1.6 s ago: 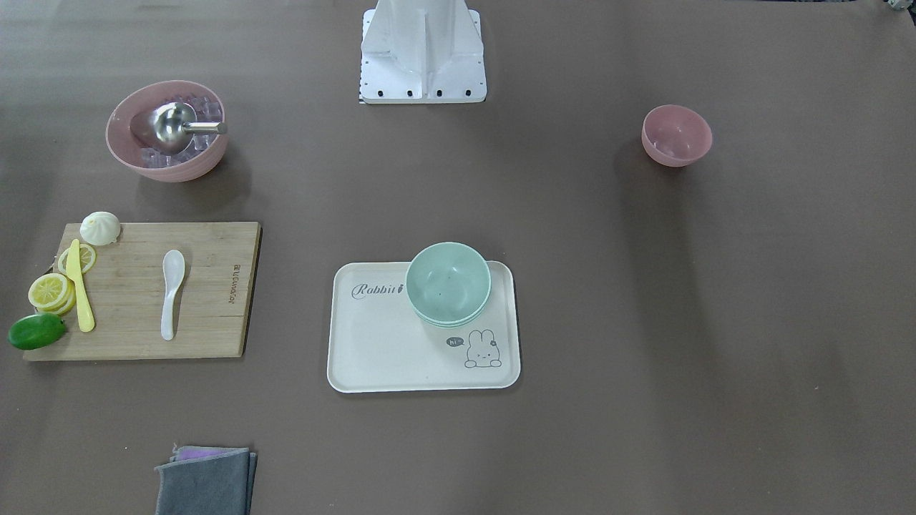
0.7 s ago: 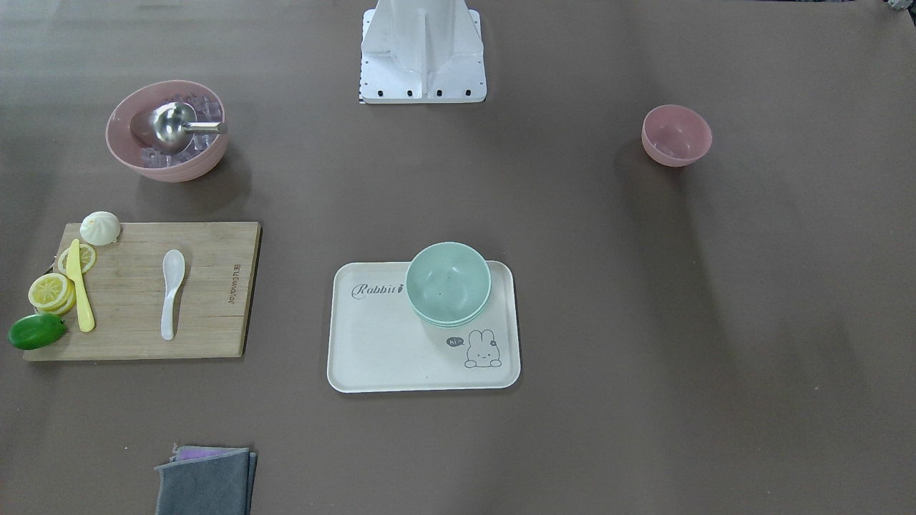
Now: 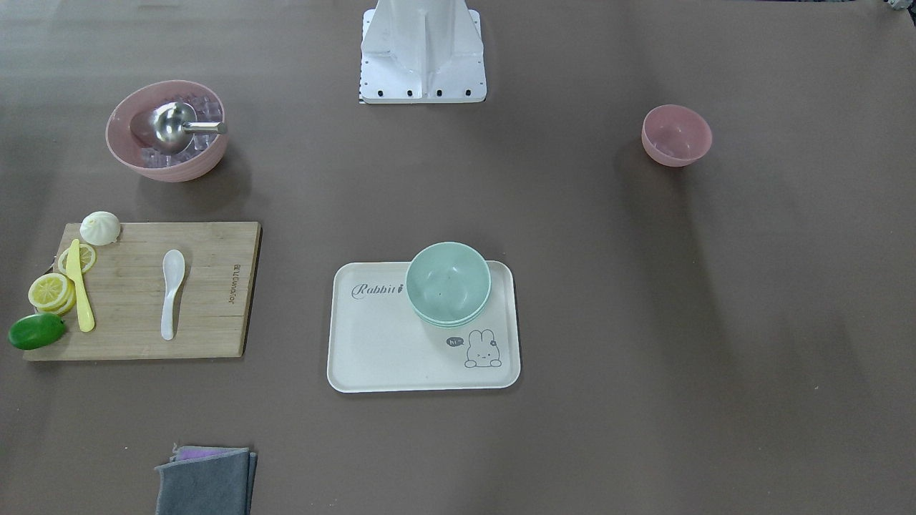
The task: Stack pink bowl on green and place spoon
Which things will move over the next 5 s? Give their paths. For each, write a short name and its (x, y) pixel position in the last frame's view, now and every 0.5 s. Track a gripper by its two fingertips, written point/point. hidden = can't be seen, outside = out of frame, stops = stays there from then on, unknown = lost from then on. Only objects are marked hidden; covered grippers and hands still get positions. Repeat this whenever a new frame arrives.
robot's left gripper: outside outside outside outside outside outside outside/(907, 216) (898, 218)/(847, 204) (839, 209)/(793, 202) (779, 174)/(741, 168) (732, 149)/(697, 142)

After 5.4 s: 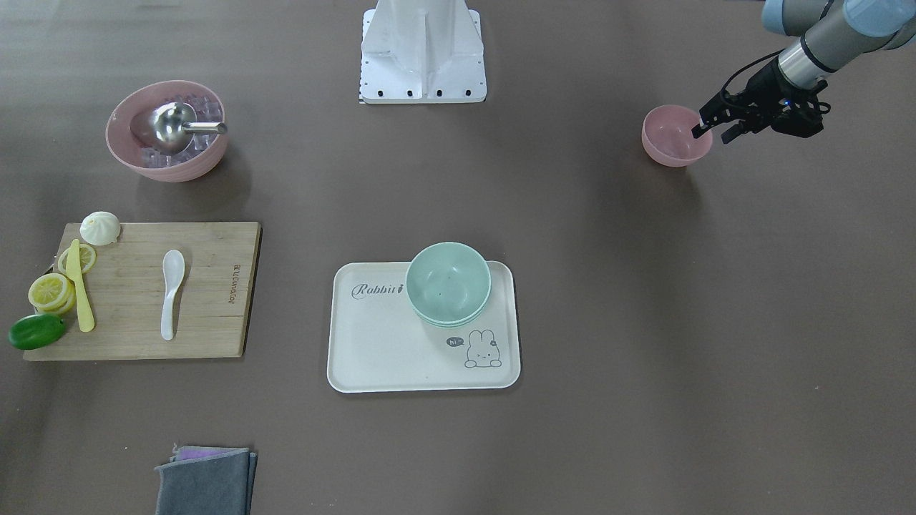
small pink bowl: (677, 136) (677, 136) (676, 134) (672, 128) (665, 128) (635, 152) (578, 172) (546, 186) (524, 197) (502, 209) (496, 214)
robot's left gripper: (723, 141)/(692, 135) (715, 141)/(692, 136) (710, 141)/(691, 138) (698, 137)/(697, 137) (692, 130)/(691, 130) (660, 158)/(659, 158) (612, 175)/(610, 175) (563, 188)/(561, 188) (542, 202)/(541, 202) (539, 206)/(538, 206) (533, 213)/(531, 213)
robot's right gripper: outside outside outside outside outside (87, 260)/(24, 265) (158, 292)/(101, 295) (187, 302)/(135, 306) (189, 306)/(142, 310) (181, 308)/(158, 310) (170, 311)/(165, 311)

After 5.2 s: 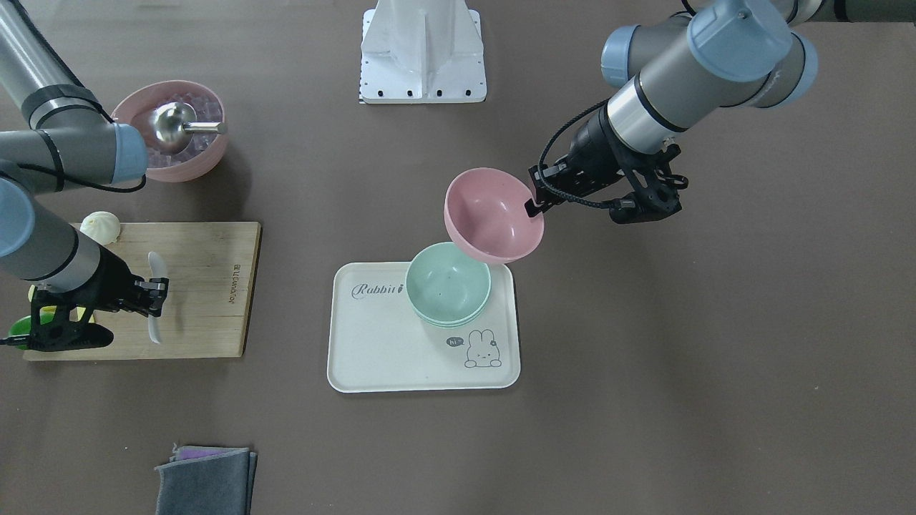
small pink bowl: (494, 216) (471, 234) (449, 252) (448, 262) (448, 269) (448, 274) (445, 272) (444, 270) (444, 269) (447, 273) (449, 276)
white spoon: (156, 295) (154, 294) (152, 293) (152, 293) (153, 294) (155, 295) (160, 296) (165, 296) (170, 296) (184, 293) (209, 288)
robot's left gripper: (531, 213)/(529, 213) (505, 223)/(503, 223) (487, 250)/(485, 250) (485, 259)/(483, 259) (485, 270)/(483, 270) (485, 271)/(483, 271) (482, 268)/(481, 268) (482, 267)/(480, 268) (481, 266)/(479, 266) (481, 266)/(479, 266) (491, 267)/(470, 269)
robot's right gripper: (162, 313)/(157, 314) (157, 312)/(152, 313) (159, 312)/(154, 312) (160, 312)/(155, 313) (162, 313)/(158, 313) (162, 313)/(158, 313) (168, 314)/(163, 314) (171, 315)/(166, 315) (176, 314)/(171, 315) (193, 314)/(189, 315) (203, 309)/(198, 309)

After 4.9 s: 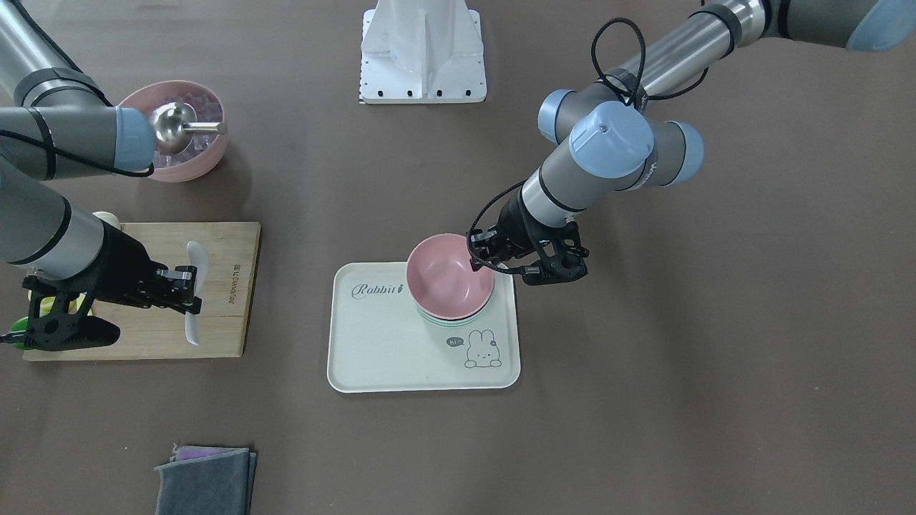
white spoon: (195, 290) (267, 279) (339, 267) (411, 256) (425, 263) (438, 278) (445, 298) stops
robot's left gripper: (484, 267)/(476, 267) (503, 265)/(457, 267) (530, 272)/(481, 274) (622, 268)/(577, 269) (648, 270)/(604, 271) (652, 270)/(608, 271) (653, 271)/(609, 272) (698, 291)/(653, 292) (863, 293)/(805, 285) outside/(901, 254) outside/(913, 250)
robot's right gripper: (201, 310)/(197, 311) (228, 303)/(223, 304) (325, 269)/(320, 270) (414, 274)/(409, 274) (436, 285)/(431, 286) (443, 288)/(430, 288) (459, 281)/(403, 284) (341, 273)/(279, 279) (105, 262)/(27, 273) outside outside

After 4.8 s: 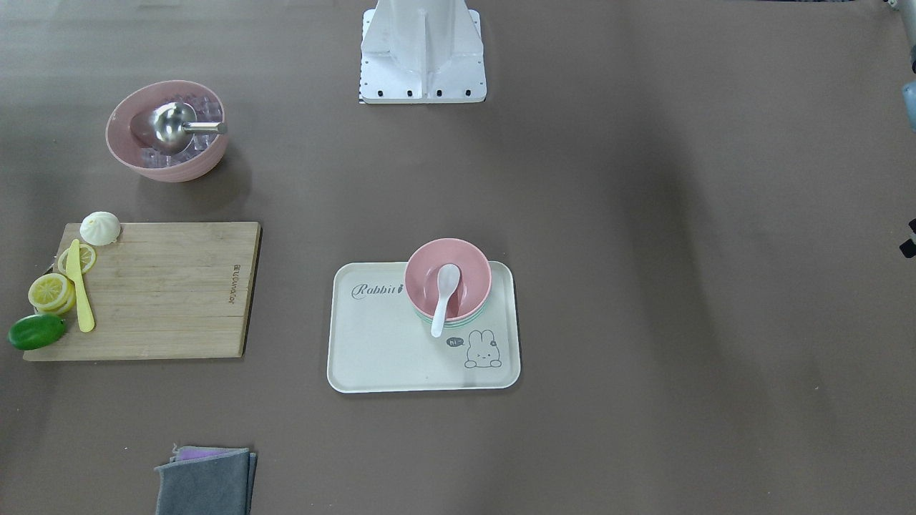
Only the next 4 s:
robot's left gripper: outside/(906, 254) outside outside outside stops

